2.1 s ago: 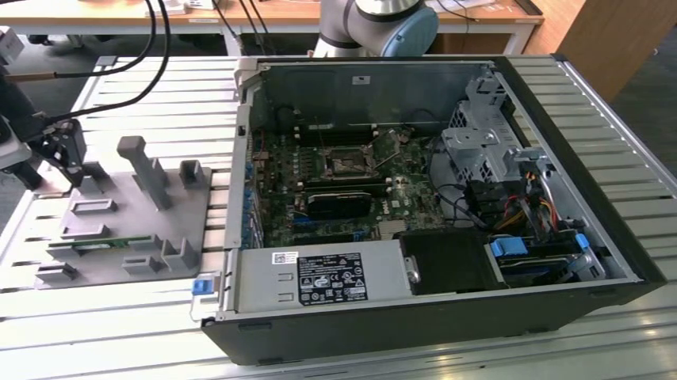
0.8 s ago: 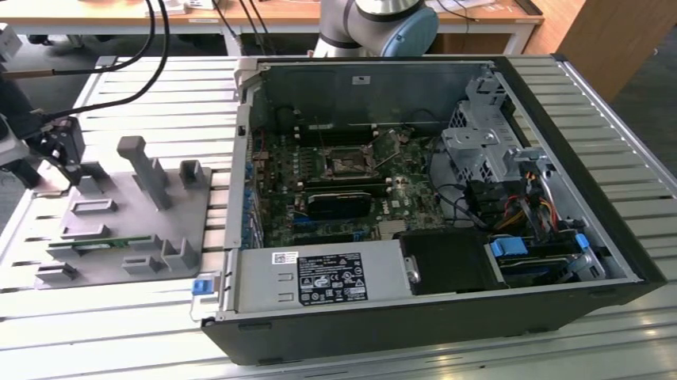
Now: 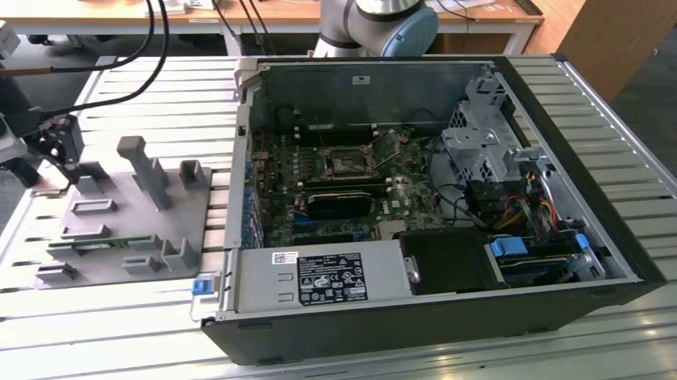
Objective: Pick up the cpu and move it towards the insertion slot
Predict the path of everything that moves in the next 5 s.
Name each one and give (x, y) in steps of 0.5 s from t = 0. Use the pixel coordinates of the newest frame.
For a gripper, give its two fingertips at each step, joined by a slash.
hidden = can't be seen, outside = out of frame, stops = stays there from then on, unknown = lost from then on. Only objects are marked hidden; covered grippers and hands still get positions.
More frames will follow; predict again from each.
black robot gripper: (31, 185)/(75, 182) (30, 184)/(74, 181) (29, 183)/(73, 179) (28, 182)/(72, 178) (26, 180)/(71, 177) (26, 180)/(70, 176) (25, 179)/(70, 176) (24, 178)/(69, 174) stops

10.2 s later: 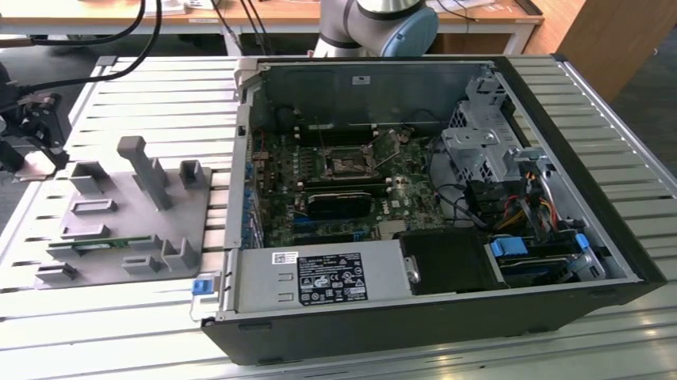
silver CPU chip: (35, 165) (35, 165) (34, 164) (33, 164) (32, 163) (32, 162) (31, 161) (30, 160) (27, 158) (25, 155) (22, 153)
black robot gripper: (14, 170)/(61, 166) (13, 169)/(61, 166) (12, 168)/(61, 165) (12, 168)/(59, 164) (11, 167)/(59, 164) (10, 166)/(58, 163) (9, 165)/(58, 162) (7, 165)/(57, 160) (5, 162)/(55, 158) (3, 160)/(53, 155) (2, 157)/(50, 153)

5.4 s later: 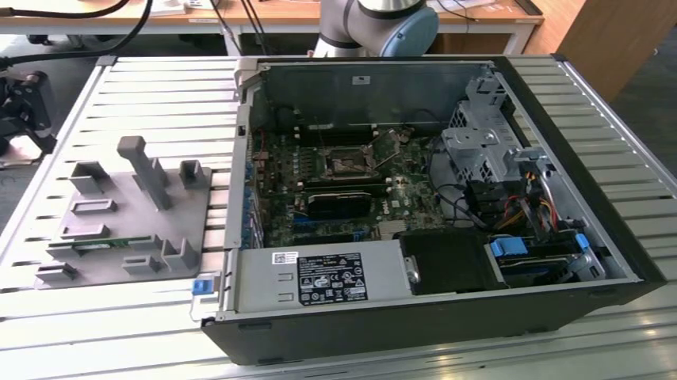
silver CPU chip: (20, 151) (18, 149) (17, 147) (15, 145) (12, 142) (8, 138) (6, 135) (4, 132) (2, 130) (2, 126) (1, 122)
black robot gripper: (0, 155)/(49, 151) (0, 153)/(47, 149) (0, 151)/(46, 147) (0, 149)/(44, 146) (0, 146)/(42, 143) (0, 142)/(38, 139) (0, 139)/(36, 136) (0, 137)/(34, 134) (0, 134)/(32, 131) (0, 130)/(30, 127) (0, 126)/(28, 123)

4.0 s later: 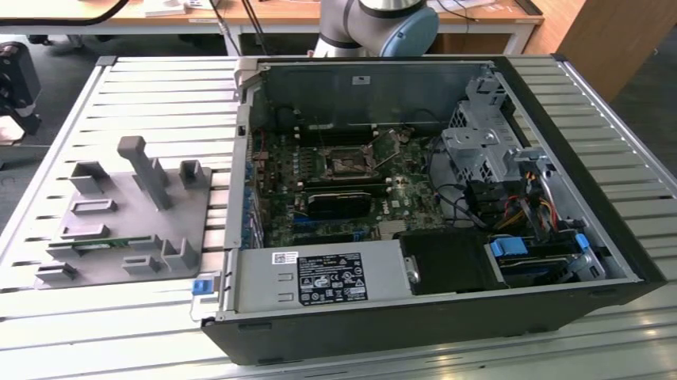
silver CPU chip: (2, 130) (2, 126) (1, 122) (0, 117) (1, 114) (15, 113) (33, 112) (51, 111) (66, 110) (81, 108) (94, 106)
black robot gripper: (0, 134)/(32, 131) (0, 130)/(30, 127) (0, 126)/(28, 123) (0, 122)/(26, 118) (0, 118)/(27, 115) (0, 117)/(45, 114) (10, 117)/(63, 113) (27, 115)/(80, 112) (43, 113)/(94, 111) (57, 111)/(108, 109) (71, 109)/(122, 107)

